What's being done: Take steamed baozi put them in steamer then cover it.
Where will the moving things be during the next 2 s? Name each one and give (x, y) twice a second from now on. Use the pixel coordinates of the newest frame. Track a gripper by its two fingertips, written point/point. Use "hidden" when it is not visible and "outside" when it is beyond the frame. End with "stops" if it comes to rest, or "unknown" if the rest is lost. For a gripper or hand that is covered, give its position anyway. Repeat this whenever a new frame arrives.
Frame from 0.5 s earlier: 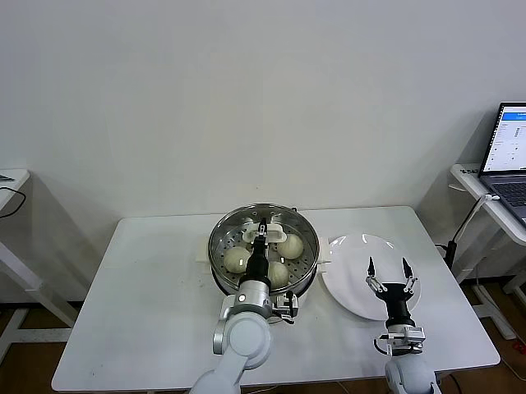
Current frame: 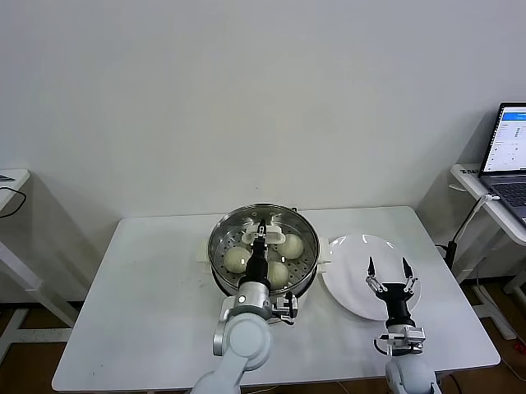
robot's left gripper: (264, 220)/(264, 224) (265, 215)/(265, 230) (260, 219)/(262, 242) (224, 212)/(240, 238) (168, 225)/(204, 241)

